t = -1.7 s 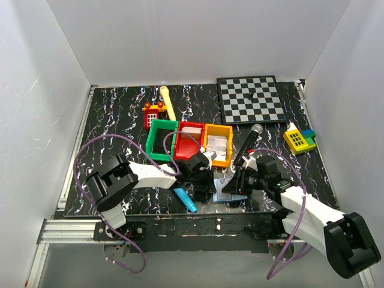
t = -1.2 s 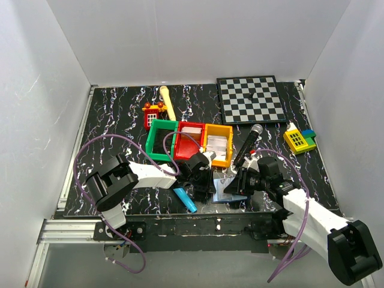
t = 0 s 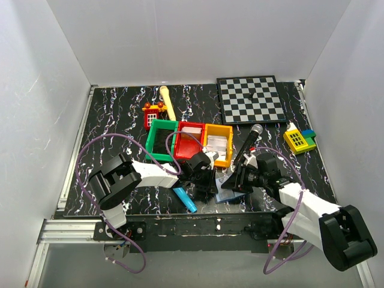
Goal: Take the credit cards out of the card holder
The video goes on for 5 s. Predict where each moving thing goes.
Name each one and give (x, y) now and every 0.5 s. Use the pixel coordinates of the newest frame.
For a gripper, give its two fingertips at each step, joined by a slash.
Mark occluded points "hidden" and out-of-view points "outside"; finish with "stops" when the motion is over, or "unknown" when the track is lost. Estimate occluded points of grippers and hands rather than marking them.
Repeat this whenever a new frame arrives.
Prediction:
silver credit card: (225, 187) (225, 186) (228, 186) (230, 186) (232, 185) (233, 185) (235, 184) (240, 182) (240, 177) (231, 179) (219, 193)
robot's left gripper: (218, 192)/(218, 192) (218, 192)/(218, 192) (219, 192)/(219, 192) (219, 192)/(219, 192) (219, 192)/(219, 192) (219, 192)/(219, 192) (219, 192)/(219, 192) (218, 192)/(218, 192) (216, 186)/(221, 188) (201, 162)/(212, 171) (209, 179)/(209, 190)
robot's right gripper: (222, 185)/(226, 187) (220, 184)/(225, 187) (223, 183)/(227, 185) (225, 184)/(230, 186) (227, 183)/(232, 185) (229, 183)/(232, 184) (233, 185)/(233, 185) (239, 183)/(239, 183) (243, 177)/(243, 177) (225, 186)/(225, 186) (216, 196)/(216, 196)

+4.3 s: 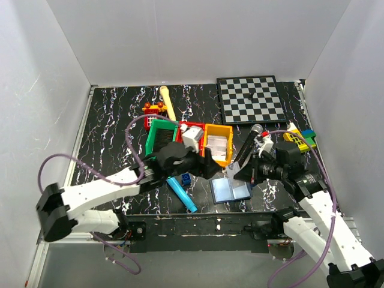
silver credit card: (235, 174) (223, 188) (217, 194) (216, 188) (214, 177) (212, 174) (211, 175) (210, 182) (210, 190) stops
robot's left gripper: (208, 162)/(220, 167) (208, 173)/(210, 183) (211, 191)/(210, 194) (211, 192)/(211, 192) (209, 176)/(209, 176) (208, 176)/(208, 176) (207, 175)/(207, 175) (203, 189)/(203, 189) (204, 192)/(204, 192) stops
robot's right gripper: (234, 176)/(234, 176) (217, 197)/(217, 197) (215, 195)/(215, 195) (216, 192)/(219, 181) (217, 182)/(222, 174) (216, 178)/(218, 173) (215, 179)/(217, 175) (221, 180)/(223, 170) (215, 184)/(217, 178) (212, 186)/(213, 181) (212, 185)/(212, 184)

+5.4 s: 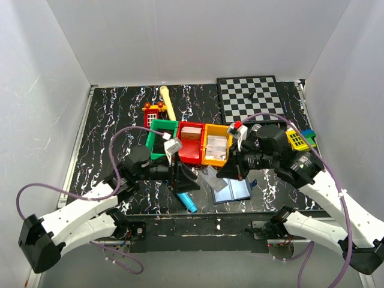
silver credit card: (213, 179) (214, 155) (216, 148) (215, 148) (215, 149) (215, 150) (215, 150) (215, 148) (216, 145) (217, 143) (218, 141)
robot's left gripper: (197, 178)/(200, 186) (176, 167)/(183, 172) (177, 170)/(183, 174) (177, 173)/(184, 176) (178, 175)/(184, 178) stops
robot's right gripper: (217, 174)/(217, 174) (221, 151)/(221, 151) (222, 144)/(222, 144) (217, 144)/(217, 144) (216, 152)/(216, 152) (216, 158)/(216, 158) (216, 154)/(216, 154) (216, 149)/(216, 149) (216, 147)/(216, 147) (217, 145)/(217, 145) (218, 142)/(218, 142)

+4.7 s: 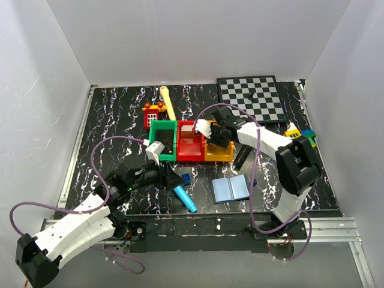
blue card holder: (231, 189) (231, 189) (231, 189) (231, 189) (231, 189) (231, 189) (231, 189) (230, 189) (227, 189) (223, 189) (221, 188)
robot's left gripper: (179, 178)/(185, 180) (179, 178)/(185, 180) (180, 178)/(186, 181) (180, 178)/(186, 181) (180, 178)/(186, 181) (178, 177)/(185, 179) (183, 178)/(189, 178) (198, 187)/(205, 188) (201, 189)/(208, 190) (202, 190)/(210, 190) (205, 189)/(214, 189)
robot's right gripper: (218, 143)/(218, 143) (218, 142)/(218, 142) (218, 141)/(218, 141) (220, 140)/(220, 138) (219, 137)/(220, 134) (222, 125)/(240, 114) (241, 169)/(256, 170) (248, 179)/(262, 183) (250, 186)/(251, 186) (248, 188)/(248, 188) (245, 187)/(246, 187)

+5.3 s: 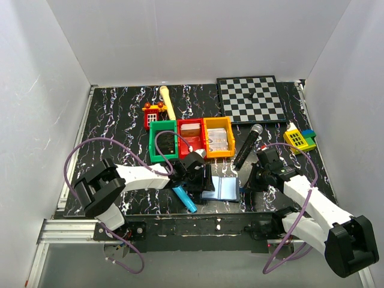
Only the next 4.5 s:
robot's left gripper: (205, 190)/(214, 190) (209, 191)/(218, 192) (217, 190)/(226, 193) (223, 189)/(232, 192) (232, 188)/(240, 191) (215, 183)/(225, 187) (222, 183)/(232, 187) (222, 184)/(234, 192) (216, 182)/(234, 193) (218, 183)/(235, 195)

